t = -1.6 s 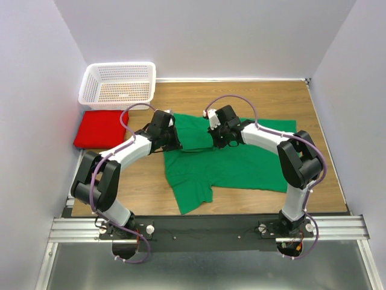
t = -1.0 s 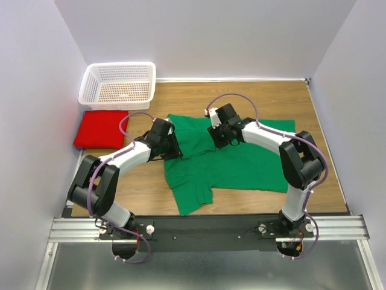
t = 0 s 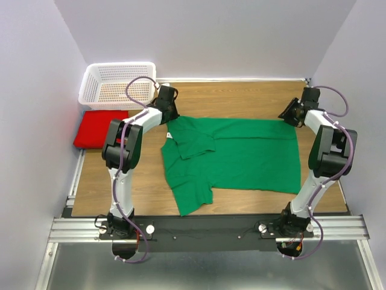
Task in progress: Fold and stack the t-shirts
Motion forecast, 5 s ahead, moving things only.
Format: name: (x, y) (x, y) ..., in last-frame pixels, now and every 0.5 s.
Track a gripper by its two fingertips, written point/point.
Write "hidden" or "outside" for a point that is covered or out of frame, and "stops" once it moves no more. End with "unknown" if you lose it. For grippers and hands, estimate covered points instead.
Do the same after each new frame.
green t-shirt: (228, 158) (228, 157) (229, 156) (229, 156) (229, 154) (232, 141) stops
robot's left gripper: (174, 116)/(174, 116) (169, 118)/(169, 118) (168, 116)/(169, 116) (178, 106)/(183, 105) (183, 125)/(188, 124) (182, 110)/(187, 109) (180, 96)/(187, 95) (157, 110)/(170, 109) (142, 128)/(157, 127) (142, 129)/(156, 128) (144, 132)/(158, 131)
robot's right gripper: (280, 117)/(284, 120) (288, 123)/(292, 127) (290, 122)/(293, 126) (275, 119)/(279, 123) (267, 127)/(272, 130) (267, 114)/(272, 117) (249, 108)/(253, 111) (195, 124)/(197, 127) (192, 138)/(194, 141) (208, 127)/(210, 130) (216, 133)/(219, 135)

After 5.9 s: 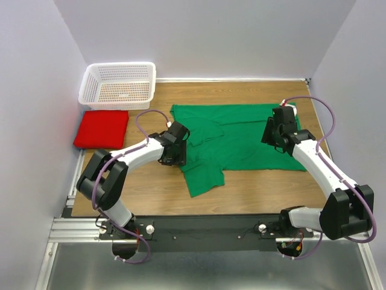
green t-shirt: (235, 141) (235, 141) (235, 141) (233, 142) (232, 142) (232, 142) (232, 142) (232, 143) (232, 140) (231, 134) (231, 131)
robot's left gripper: (173, 164)/(183, 164) (177, 164)/(183, 164) (181, 163)/(181, 163) (174, 161)/(174, 161) (173, 161)/(173, 161) (173, 159)/(173, 159) (173, 160)/(173, 160) (173, 160)/(173, 160) (173, 147)/(173, 147) (171, 139)/(171, 139) (170, 133)/(170, 133)
robot's right gripper: (264, 138)/(274, 141) (265, 145)/(274, 148) (270, 147)/(281, 150) (295, 164)/(301, 170) (298, 165)/(303, 171) (299, 170)/(304, 177) (300, 171)/(304, 177) (302, 171)/(302, 171) (306, 156)/(306, 156) (301, 141)/(301, 141) (297, 134)/(297, 134)

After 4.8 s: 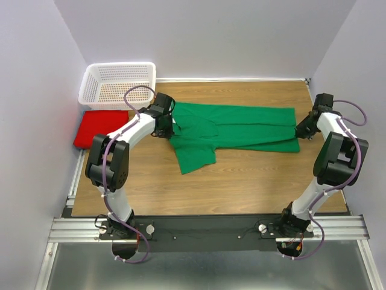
robot's left gripper: (170, 137)/(170, 137) (170, 127)/(170, 127) (170, 131)/(170, 131) (170, 128)/(170, 128) (172, 120)/(172, 120) (168, 121)/(172, 121) (166, 127)/(177, 126) (180, 147)/(187, 147) (186, 150)/(186, 150) (196, 109)/(196, 109) (191, 99)/(191, 99)
robot's right gripper: (297, 136)/(297, 136) (298, 129)/(298, 129) (293, 134)/(293, 134) (297, 132)/(297, 132) (301, 133)/(301, 133) (297, 132)/(300, 135) (286, 119)/(297, 127) (262, 142)/(274, 148) (261, 145)/(272, 152) (261, 143)/(272, 149) (254, 135)/(264, 140)

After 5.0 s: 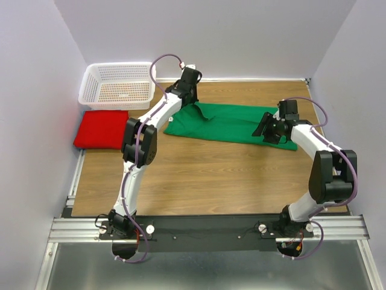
green t-shirt: (231, 124) (231, 124) (231, 124) (231, 125) (231, 125) (228, 132) (223, 141) stops
robot's left gripper: (191, 99)/(191, 99) (177, 96)/(191, 95) (159, 126)/(171, 121) (165, 127)/(174, 124) (168, 131)/(168, 131) (161, 144)/(161, 144) (156, 160)/(157, 160) (151, 147)/(160, 143) (167, 127)/(173, 125) (169, 129)/(174, 127) (170, 131)/(175, 129)
robot's right gripper: (253, 135)/(263, 140) (260, 132)/(268, 138) (282, 135)/(285, 143) (286, 134)/(288, 141) (291, 140)/(292, 146) (295, 144)/(295, 149) (281, 148)/(284, 154) (240, 138)/(245, 142) (204, 134)/(207, 138) (194, 136)/(197, 141) (196, 139)/(199, 144)

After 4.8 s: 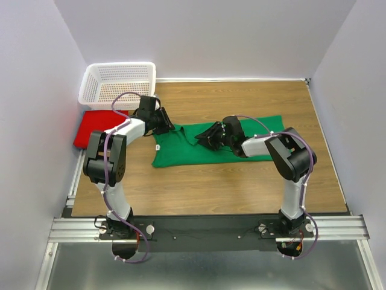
robot's left gripper: (169, 130)/(174, 128) (171, 132)/(174, 131) (174, 129)/(174, 129) (176, 117)/(176, 117) (177, 116)/(177, 116) (176, 122)/(176, 122) (174, 125)/(174, 125) (172, 127)/(172, 127) (170, 131)/(170, 131) (169, 140)/(169, 140) (158, 134)/(165, 132)
robot's right gripper: (196, 138)/(199, 142) (193, 138)/(196, 143) (194, 141)/(194, 141) (194, 138)/(194, 138) (200, 136)/(200, 136) (199, 126)/(199, 126) (200, 132)/(200, 132) (204, 133)/(204, 133) (204, 137)/(204, 137) (203, 139)/(203, 139) (215, 138)/(219, 139)

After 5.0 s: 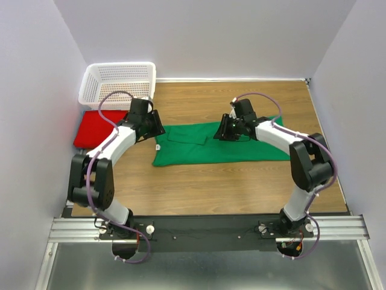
green t-shirt: (221, 141) (222, 141) (224, 150) (224, 149) (224, 148) (251, 134) (253, 132) (249, 133) (244, 135) (233, 138) (223, 141)
robot's left gripper: (158, 134)/(165, 132) (163, 158)/(165, 157) (159, 132)/(166, 132) (125, 116)/(145, 111) (123, 142)/(143, 137) (124, 139)/(144, 134) (125, 139)/(144, 134) (124, 136)/(143, 132) (125, 136)/(144, 131) (128, 134)/(148, 130) (152, 141)/(169, 141)
robot's right gripper: (215, 138)/(219, 139) (234, 152)/(240, 153) (228, 167)/(233, 167) (188, 141)/(192, 140) (178, 142)/(182, 143) (213, 99)/(217, 102) (226, 105)/(231, 108) (245, 164)/(250, 165) (225, 174)/(230, 174) (190, 176)/(195, 174) (226, 179)/(236, 179)

